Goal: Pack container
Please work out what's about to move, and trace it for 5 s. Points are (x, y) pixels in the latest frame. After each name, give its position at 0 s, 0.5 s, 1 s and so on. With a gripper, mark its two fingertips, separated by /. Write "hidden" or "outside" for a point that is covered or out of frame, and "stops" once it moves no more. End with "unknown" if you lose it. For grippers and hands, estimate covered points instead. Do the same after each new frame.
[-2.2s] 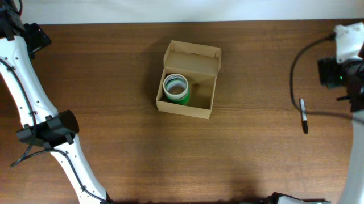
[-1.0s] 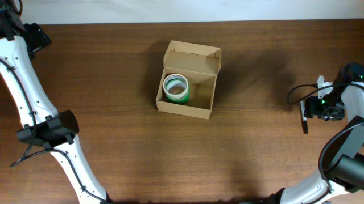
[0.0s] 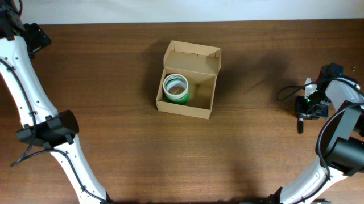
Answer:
black and white marker: (301, 116) (300, 88) hidden hidden hidden hidden (183, 105) stops
robot's left gripper: (12, 63)/(40, 45) (12, 63)/(40, 45) (12, 63)/(40, 45) (12, 63)/(40, 45) (12, 63)/(40, 45) (12, 63)/(40, 45) (12, 63)/(40, 45) (10, 61)/(39, 43) (5, 56)/(33, 37) (84, 48)/(84, 48) (125, 54)/(125, 54)
robot's right gripper: (298, 117)/(302, 118) (298, 105)/(298, 106) (243, 55)/(244, 54) (186, 78)/(186, 78) (186, 92)/(186, 92) (180, 108)/(180, 108) (179, 107)/(181, 102) (190, 76)/(197, 62) (277, 35)/(282, 34) (270, 63)/(270, 63) (216, 67)/(216, 67)

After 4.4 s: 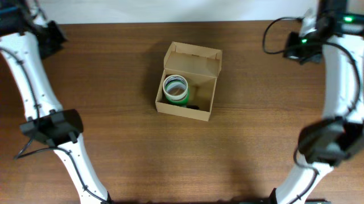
cardboard box with hinged lid: (189, 81) (185, 81) (183, 80) (183, 80) (183, 80) (183, 80) (181, 76) (180, 72) (180, 71) (180, 72) (182, 74)
robot's left gripper: (69, 47)/(69, 47) (123, 54)/(123, 54) (125, 52)/(125, 52) (143, 57)/(143, 57) (141, 60)/(141, 60) (153, 63)/(153, 63) (159, 59)/(159, 59) (158, 47)/(158, 47) (156, 33)/(156, 33) (167, 36)/(167, 36) (168, 50)/(168, 50)
robot's right gripper: (282, 58)/(282, 58) (222, 69)/(222, 69) (213, 63)/(213, 63) (213, 62)/(213, 62) (226, 60)/(226, 60) (207, 69)/(207, 69) (200, 60)/(200, 60) (199, 56)/(199, 56) (201, 43)/(201, 43) (206, 46)/(206, 46) (212, 43)/(212, 43)

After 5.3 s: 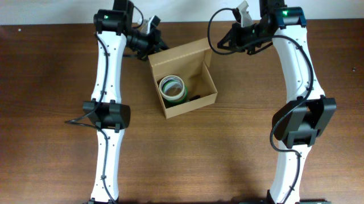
cardboard box with hinged lid: (183, 78) (185, 84) (186, 89) stops
robot's left gripper: (173, 51)/(173, 51) (182, 49)/(182, 49) (187, 60)/(187, 60) (167, 44)/(167, 44) (134, 66)/(134, 66) (160, 91)/(160, 91) (161, 99)/(161, 99) (145, 51)/(146, 51) (61, 12)/(91, 9) (28, 31)/(81, 24) (29, 33)/(82, 26)
robot's right gripper: (218, 46)/(218, 46) (223, 43)/(223, 43) (230, 48)/(230, 48) (228, 63)/(228, 63) (216, 66)/(216, 66) (210, 86)/(210, 86) (209, 92)/(209, 92) (224, 43)/(224, 42) outside (316, 16)/outside (311, 12)/outside

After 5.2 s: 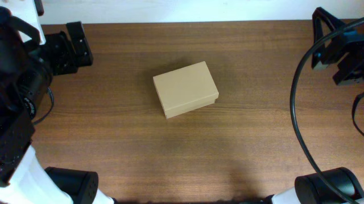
robot's left gripper: (29, 33)/(82, 26) (29, 33)/(82, 26) (29, 33)/(82, 26) (29, 33)/(82, 26) (29, 33)/(82, 26) (29, 33)/(82, 26) (29, 33)/(82, 26) (29, 33)/(82, 26) (17, 95)/(73, 88) (11, 125)/(57, 107) (46, 131)/(80, 115)
robot's right gripper: (311, 12)/outside (309, 19)/outside (354, 91)/outside (293, 120)/(336, 123) (272, 132)/(305, 135) (271, 129)/(301, 135) stops

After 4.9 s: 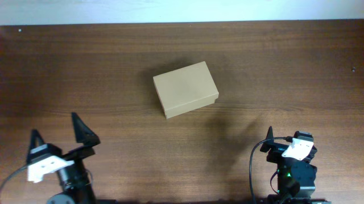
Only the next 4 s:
robot's left gripper: (38, 129)/(74, 113) (62, 131)/(94, 118) (72, 135)/(102, 123) stops

